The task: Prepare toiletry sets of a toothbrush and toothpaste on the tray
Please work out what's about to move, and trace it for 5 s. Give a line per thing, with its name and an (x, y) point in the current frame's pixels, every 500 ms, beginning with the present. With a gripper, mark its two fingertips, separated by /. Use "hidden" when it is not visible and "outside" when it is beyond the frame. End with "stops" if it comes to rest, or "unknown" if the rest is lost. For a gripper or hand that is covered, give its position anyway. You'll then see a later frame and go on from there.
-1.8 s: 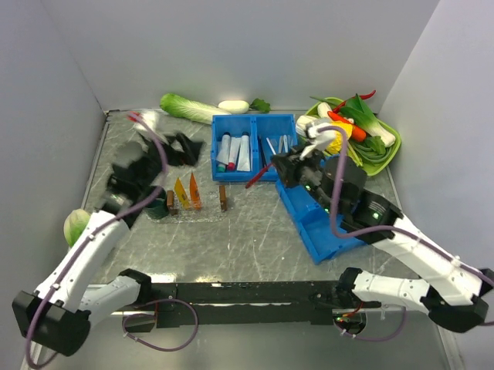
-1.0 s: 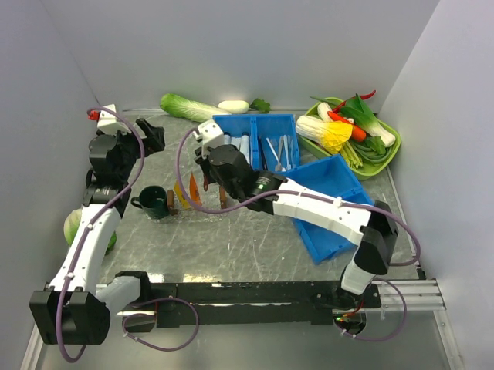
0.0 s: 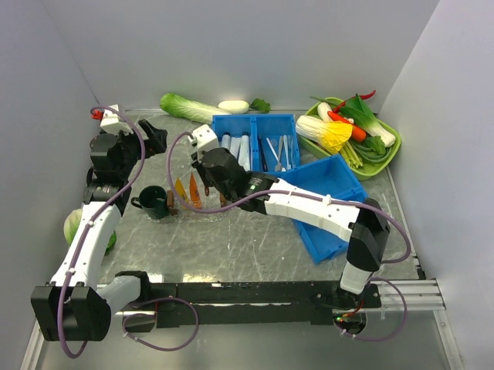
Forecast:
robot's right gripper: (201, 165)/(204, 163) (200, 170)/(203, 168) (200, 174)/(202, 172) (200, 173)/(203, 171) (197, 176)/(199, 174) (194, 176)/(196, 173) (198, 171)/(201, 169) (196, 173)/(198, 171) (200, 173)/(202, 171) (202, 172)/(204, 170) (204, 172)/(207, 171)

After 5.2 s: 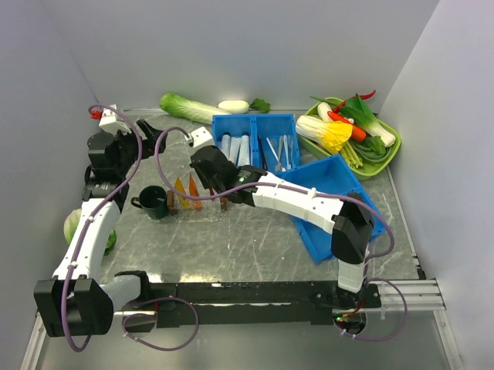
robot's left gripper: (142, 137)/(165, 132) (144, 140)/(167, 134) (145, 140)/(169, 135) (151, 142)/(175, 138) stops

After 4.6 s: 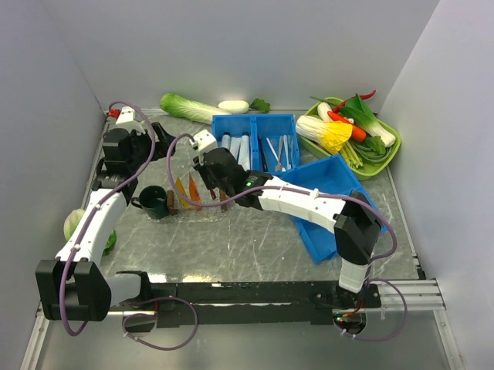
robot's left gripper: (151, 142)/(175, 138) (149, 138)/(174, 133) (141, 130)/(166, 125) (144, 147)/(170, 143) (146, 151)/(172, 148) (147, 151)/(172, 149) (147, 151)/(172, 148) (147, 151)/(173, 149) (149, 152)/(174, 149) stops
robot's right gripper: (202, 171)/(204, 170) (212, 160)/(214, 159) (212, 151)/(214, 150) (204, 172)/(206, 170) (202, 167)/(204, 165) (203, 170)/(205, 168) (203, 171)/(205, 169) (202, 173)/(210, 167) (202, 176)/(220, 163) (225, 170)/(231, 169) (231, 185)/(233, 185)

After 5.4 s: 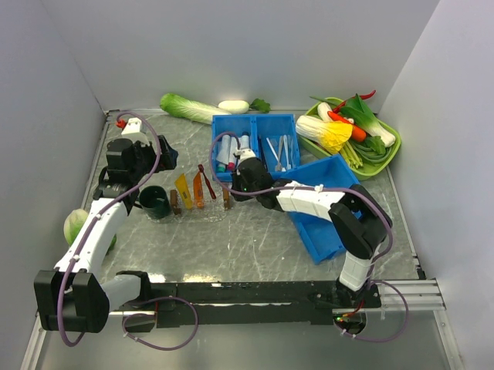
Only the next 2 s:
robot's right gripper: (232, 192)/(233, 191) (228, 197)/(228, 197) (227, 199)/(228, 199) (225, 202)/(226, 202) (229, 199)/(246, 193)

